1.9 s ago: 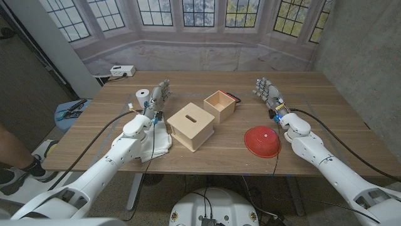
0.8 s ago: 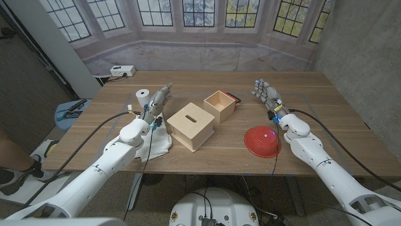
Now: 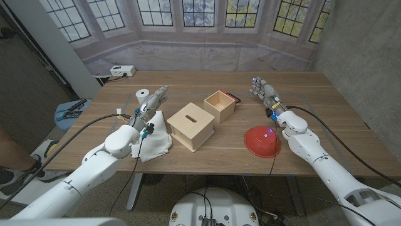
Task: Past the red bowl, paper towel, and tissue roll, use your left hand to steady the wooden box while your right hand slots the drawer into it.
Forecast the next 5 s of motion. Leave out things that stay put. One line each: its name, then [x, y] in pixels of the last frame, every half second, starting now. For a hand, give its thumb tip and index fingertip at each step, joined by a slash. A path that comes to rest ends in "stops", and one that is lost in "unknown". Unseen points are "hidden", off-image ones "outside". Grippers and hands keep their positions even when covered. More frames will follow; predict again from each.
left robot hand: [167, 98]/[167, 86] [164, 99]/[165, 87] [165, 99]/[168, 89] [169, 102]/[172, 93] [173, 108]/[175, 98] [176, 114]/[178, 103] [177, 117]/[179, 106] [178, 122]/[182, 111] [179, 126]/[184, 116] [179, 128]/[184, 118] [179, 130]/[184, 121]
right robot hand: [250, 90]/[253, 79] [248, 88]/[252, 77] [247, 87]/[249, 75] [246, 87]/[246, 75] [245, 87]/[244, 75] [244, 87]/[241, 76] [244, 87]/[238, 77] [245, 88]/[235, 80] [246, 89]/[233, 82] [245, 90]/[232, 84] [242, 90]/[229, 85]

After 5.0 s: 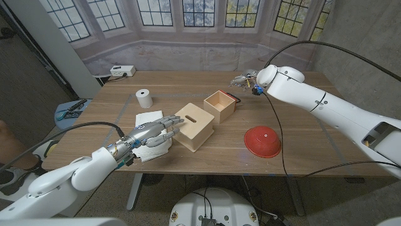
right robot hand: [242, 90]/[229, 85] [239, 91]/[226, 88] [236, 93]/[225, 90] [234, 96]/[224, 93] [233, 99]/[224, 95] stops

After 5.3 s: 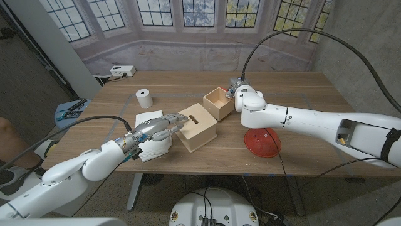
wooden drawer with handle: [219, 104] [220, 103] [221, 102] [222, 103] [224, 104] [222, 107] [221, 109] [220, 111] [218, 112] stops
left robot hand: [183, 126]/[188, 118] [183, 126]/[188, 117] [182, 125]/[187, 117] [183, 121]/[188, 114] [184, 117]/[188, 110] [183, 118]/[188, 110] [183, 119]/[188, 111] [183, 121]/[188, 112] [182, 123]/[188, 114] [180, 125]/[186, 116] [175, 126]/[181, 118]
right robot hand: [232, 99]/[226, 96] [233, 99]/[227, 95] [234, 98]/[228, 95] [236, 99]/[229, 96] [237, 100]/[231, 97] [236, 103]/[230, 99] [235, 105]/[229, 102] [234, 106]/[227, 103] stops

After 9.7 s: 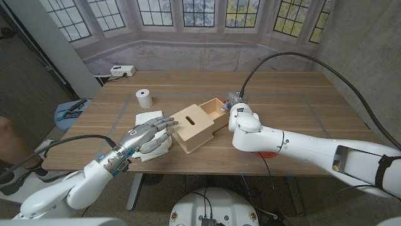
left robot hand: [172, 131]/[178, 122] [169, 132]/[174, 121] [166, 134]/[169, 120] [163, 135]/[166, 121] [163, 138]/[167, 124] [164, 140]/[168, 126] [166, 141]/[169, 128] [167, 144]/[170, 130] [167, 146]/[170, 133] [169, 145]/[173, 133] [170, 144]/[175, 132]

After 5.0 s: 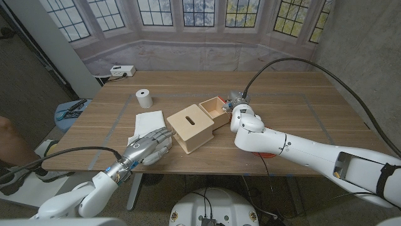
wooden box with slotted top: [190, 128] [190, 128] [191, 128] [192, 127] [194, 128] [196, 128] [197, 128] [197, 127] [198, 127] stops
left robot hand: [170, 144]/[175, 132] [171, 144]/[176, 132] [172, 143]/[177, 132] [174, 142]/[178, 131] [176, 142]/[179, 131] [177, 141]/[180, 131] [179, 140]/[181, 130] [180, 140]/[182, 130] stops

